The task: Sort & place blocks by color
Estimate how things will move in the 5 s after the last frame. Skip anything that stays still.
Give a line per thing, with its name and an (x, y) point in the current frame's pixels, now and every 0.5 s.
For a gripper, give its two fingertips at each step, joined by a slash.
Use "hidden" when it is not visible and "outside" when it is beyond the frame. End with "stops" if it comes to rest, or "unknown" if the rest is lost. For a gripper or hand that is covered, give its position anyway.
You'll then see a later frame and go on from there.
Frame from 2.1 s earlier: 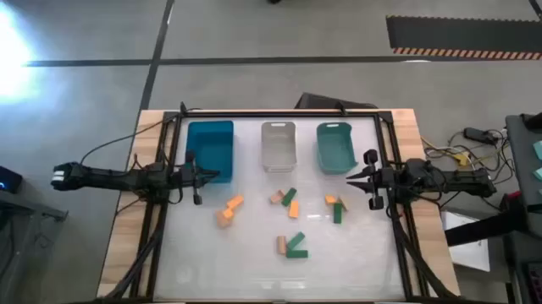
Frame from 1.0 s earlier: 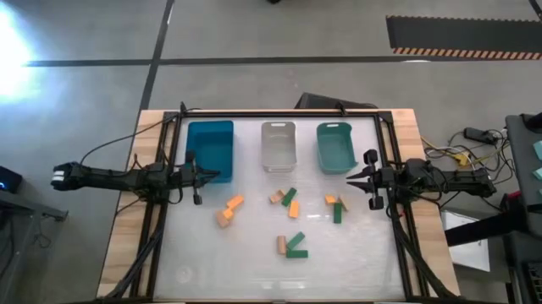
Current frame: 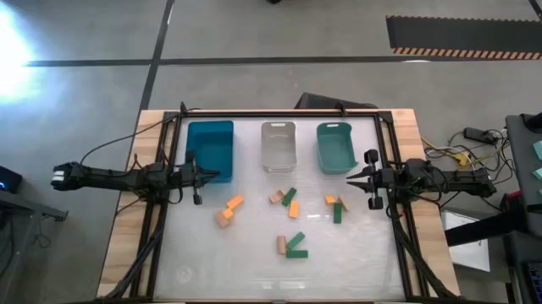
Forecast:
robot's left gripper: (222, 175)/(222, 175) (222, 175)/(222, 175) (222, 174)/(222, 174) (222, 174)/(222, 174) (217, 167)/(217, 167) (212, 161)/(212, 161) (211, 161)/(211, 161) (194, 148)/(194, 148) (190, 146)/(190, 146) stops
robot's right gripper: (343, 184)/(343, 181) (343, 184)/(343, 181) (343, 184)/(343, 181) (343, 179)/(343, 177) (338, 171)/(338, 169) (328, 163)/(329, 161) (310, 166)/(311, 164) (290, 172)/(291, 170) (282, 180)/(283, 178) (284, 190)/(286, 188) (278, 194)/(284, 191)

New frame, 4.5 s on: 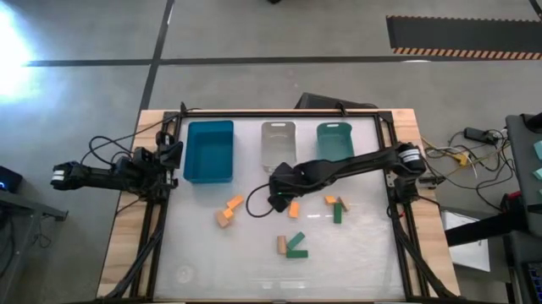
robot's right gripper: (284, 190)/(286, 188) (278, 194)/(284, 191) (272, 200)/(287, 190) (269, 199)/(284, 189) (268, 200)/(284, 189) (270, 200)/(283, 191) (270, 199)/(282, 189) (276, 178)/(287, 167) (303, 152)/(316, 143) (324, 142)/(338, 139) (327, 140)/(341, 138)

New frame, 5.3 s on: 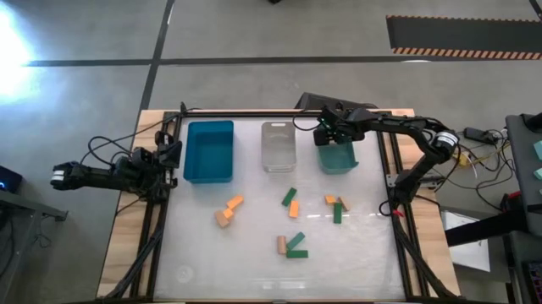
robot's left gripper: (187, 145)/(187, 145) (187, 145)/(187, 145) (193, 148)/(193, 148) (206, 156)/(206, 156) (222, 155)/(222, 155) (249, 181)/(249, 181) (239, 206)/(239, 206) (235, 210)/(235, 211) (233, 205)/(239, 212) (236, 199)/(242, 207) (233, 198)/(239, 205)
robot's right gripper: (325, 139)/(339, 138) (325, 138)/(339, 136) (313, 153)/(326, 145) (305, 187)/(309, 169) (315, 183)/(318, 165) (320, 183)/(322, 163) stops

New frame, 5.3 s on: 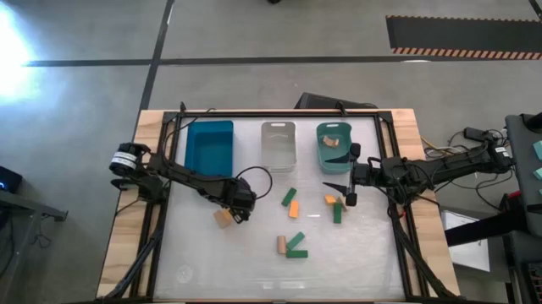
robot's left gripper: (233, 198)/(239, 205) (236, 200)/(240, 205) (240, 197)/(243, 202) (232, 176)/(233, 183) (219, 143)/(218, 149) (214, 134)/(214, 139) (216, 136)/(216, 142) (214, 133)/(213, 140) (218, 123)/(220, 131) (245, 146)/(249, 154) (256, 157)/(258, 166)
robot's right gripper: (323, 182)/(325, 162) (323, 182)/(325, 162) (323, 183)/(325, 163) (323, 183)/(325, 163) (323, 183)/(325, 163) (323, 183)/(325, 163) (323, 183)/(325, 163) (323, 183)/(325, 163) (322, 183)/(324, 165) (313, 186)/(315, 170) (304, 189)/(305, 173)

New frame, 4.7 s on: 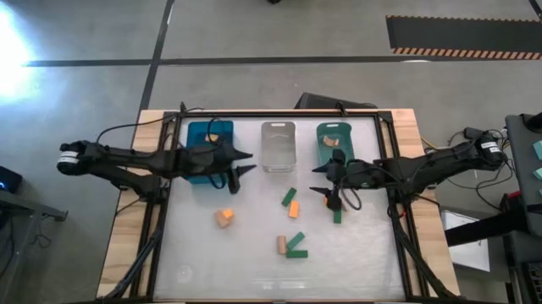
green rectangular block: (289, 197) (289, 197) (289, 197) hidden hidden hidden hidden (282, 172) (279, 151) (277, 139) (277, 142)
robot's left gripper: (254, 156)/(256, 164) (255, 155)/(257, 164) (254, 155)/(256, 164) (254, 155)/(256, 164) (254, 156)/(256, 165) (254, 156)/(256, 165) (254, 156)/(256, 164) (254, 154)/(256, 163) (249, 147)/(252, 156) (243, 146)/(246, 155) (243, 147)/(246, 156)
robot's right gripper: (310, 188)/(312, 172) (297, 191)/(297, 175) (293, 197)/(288, 184) (296, 196)/(289, 185) (294, 197)/(287, 188) (292, 196)/(289, 192) (291, 192)/(289, 188) (292, 171)/(291, 166) (286, 150)/(287, 145) (282, 139)/(283, 135) (283, 142)/(283, 138)

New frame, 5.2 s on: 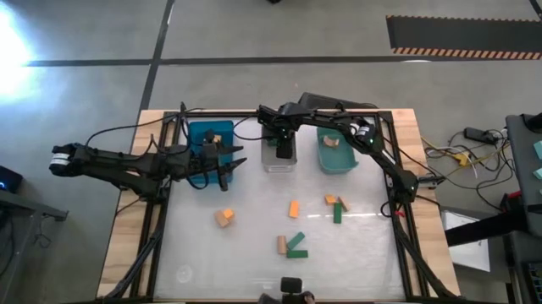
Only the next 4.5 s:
robot's left gripper: (243, 148)/(246, 157) (243, 148)/(246, 157) (244, 155)/(246, 164) (242, 168)/(242, 178) (244, 183)/(244, 193) (244, 205)/(246, 213) (230, 212)/(233, 220) stops
robot's right gripper: (284, 145)/(285, 139) (284, 144)/(285, 136) (283, 144)/(284, 135) (289, 165)/(289, 156) (300, 193)/(299, 185) (301, 198)/(300, 190) stops

